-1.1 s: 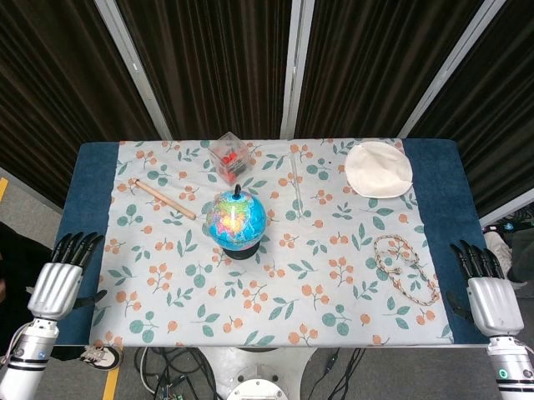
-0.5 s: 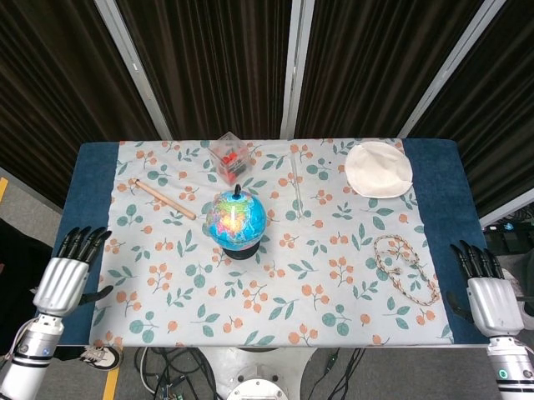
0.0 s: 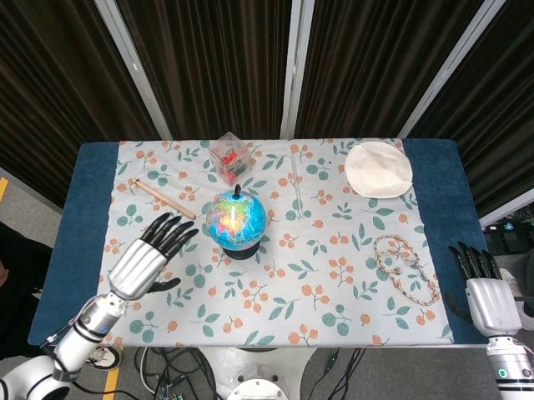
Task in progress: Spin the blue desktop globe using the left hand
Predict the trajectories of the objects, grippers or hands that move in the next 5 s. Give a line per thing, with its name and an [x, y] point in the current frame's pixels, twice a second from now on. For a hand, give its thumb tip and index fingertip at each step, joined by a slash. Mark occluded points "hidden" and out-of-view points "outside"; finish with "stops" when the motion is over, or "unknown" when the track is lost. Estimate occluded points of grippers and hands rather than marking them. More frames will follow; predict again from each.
left robot hand: [180, 280]/[199, 230] [218, 284]/[244, 239] [208, 277]/[231, 231] [188, 268]/[205, 218] [189, 265]/[204, 214] [214, 272]/[236, 225] [188, 268]/[205, 219] [194, 272]/[211, 223] [210, 277]/[230, 229] [214, 277]/[236, 231] [208, 275]/[229, 228]

